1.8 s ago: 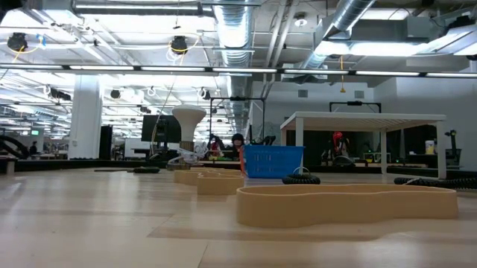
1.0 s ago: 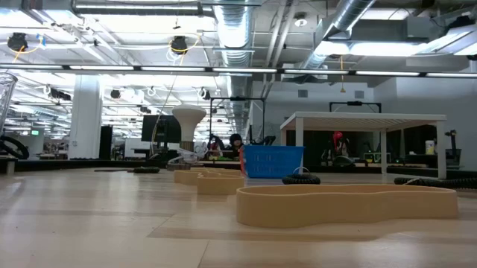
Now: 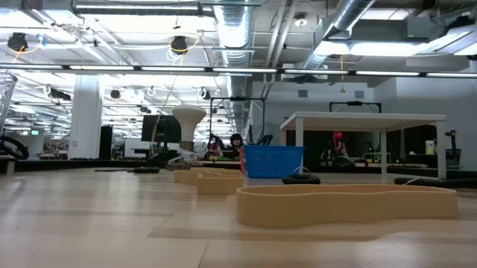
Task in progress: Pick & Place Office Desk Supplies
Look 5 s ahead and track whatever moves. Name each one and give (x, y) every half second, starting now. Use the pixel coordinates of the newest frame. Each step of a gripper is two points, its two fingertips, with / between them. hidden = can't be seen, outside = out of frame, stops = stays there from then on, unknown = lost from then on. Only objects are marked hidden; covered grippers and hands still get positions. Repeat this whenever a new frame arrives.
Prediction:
robot's left gripper: outside outside outside outside outside (144, 27)/(137, 16) (135, 72)/(129, 67) (133, 105)/(145, 104) (102, 127)/(117, 125) (96, 132)/(109, 133) (105, 154)/(115, 156)

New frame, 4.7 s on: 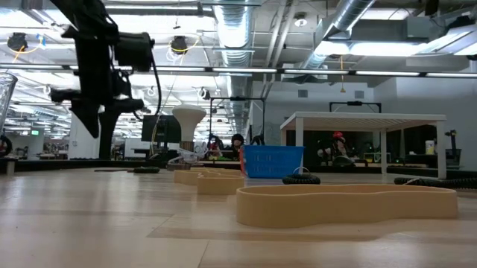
thin dark rubber band: (114, 170) (114, 170) (114, 170) (119, 165) (140, 140) (161, 114) (191, 88) (273, 51) (274, 88) (272, 121) (261, 132)
robot's left gripper: (97, 138)/(108, 140) (111, 159)/(119, 160) (96, 171)/(105, 173) (95, 175)/(97, 175) (101, 160)/(101, 160) (126, 120)/(126, 120) (182, 58)/(182, 58) (261, 28)/(261, 28) (268, 66)/(268, 66) (266, 104)/(266, 104) (256, 109)/(257, 109)

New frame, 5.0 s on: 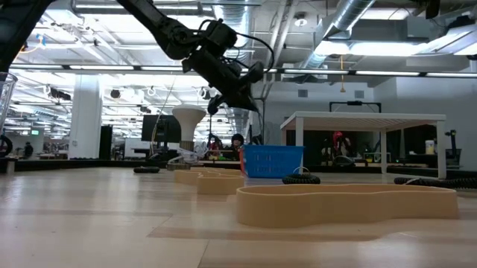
wide tan rubber band: (215, 172) (215, 172) (215, 172) (215, 172) (215, 172) (213, 172) (213, 172) (213, 172) (209, 162) (162, 74) (250, 30)
robot's left gripper: (256, 109)/(257, 109) (253, 108)/(260, 103) (225, 80)/(227, 74) (195, 135)/(197, 133) (199, 171)/(202, 171) (208, 146)/(208, 146) (185, 133)/(187, 131) (183, 174)/(198, 171) (194, 154)/(194, 154) (194, 59)/(194, 59) (256, 7)/(256, 7)

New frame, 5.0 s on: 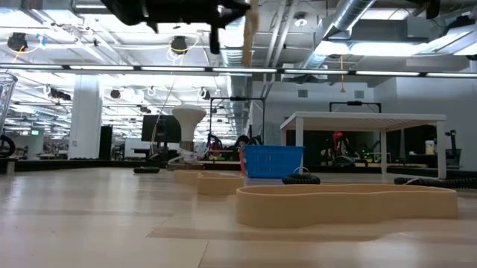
wide tan rubber band: (250, 30) (261, 71) (262, 120) (259, 132) hidden hidden hidden hidden hidden hidden hidden
wide tan rubber band: (210, 182) (210, 182) (210, 182) (210, 182) (210, 182) (210, 182) (210, 182) (210, 181) (215, 173) (232, 138) (249, 114)
robot's left gripper: (256, 7)/(256, 7) (260, 56)/(260, 56) (259, 104)/(259, 104) (258, 117)/(259, 117) (258, 109)/(268, 104) (257, 76)/(263, 65) (197, 125)/(187, 119) (193, 172)/(187, 171) (226, 142)/(226, 142) (254, 68)/(254, 68) (261, 88)/(261, 88)
robot's right gripper: outside outside outside outside outside outside outside/(378, 5) outside/(375, 11) outside/(375, 9) outside/(381, 3) outside

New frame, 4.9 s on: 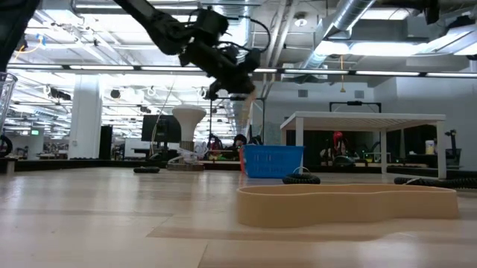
wide tan rubber band: (247, 110) (259, 129) (257, 134) (256, 124) hidden hidden hidden hidden hidden hidden hidden
wide tan rubber band: (346, 205) (346, 205) (346, 205) (346, 205) (346, 205) (346, 205) (346, 205) (346, 205) (346, 205) (346, 205) (333, 178)
robot's left gripper: (257, 91)/(257, 91) (267, 112)/(267, 112) (263, 117)/(266, 115) (255, 104)/(261, 101) (252, 98)/(259, 96) (255, 69)/(257, 62) (262, 74)/(252, 57) (288, 120)/(302, 97) (298, 173)/(317, 166) (294, 194)/(313, 189) (323, 172)/(323, 172)
robot's right gripper: outside/(381, 1) outside outside/(381, 2) (391, 3)/(393, 28) (387, 10)/(389, 34) (396, 1)/(396, 28) (396, 1)/(397, 29) outside/(406, 18) outside outside outside

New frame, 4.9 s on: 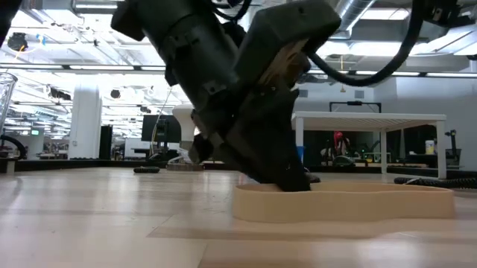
wide tan rubber band: (342, 203) (297, 78) (260, 84) (246, 115) hidden hidden hidden hidden hidden hidden hidden
robot's left gripper: (303, 199)/(304, 199) (311, 23)/(311, 23) (268, 63)/(268, 63) (255, 91)/(255, 91) (257, 115)/(257, 115) (258, 112)/(258, 112) (257, 105)/(264, 102) (276, 38)/(277, 28) (300, 7)/outside (279, 9)/outside (274, 11)/outside
robot's right gripper: outside outside outside outside outside outside/(382, 15) (375, 0)/(378, 23) (372, 10)/(377, 31) outside/(394, 24) outside outside

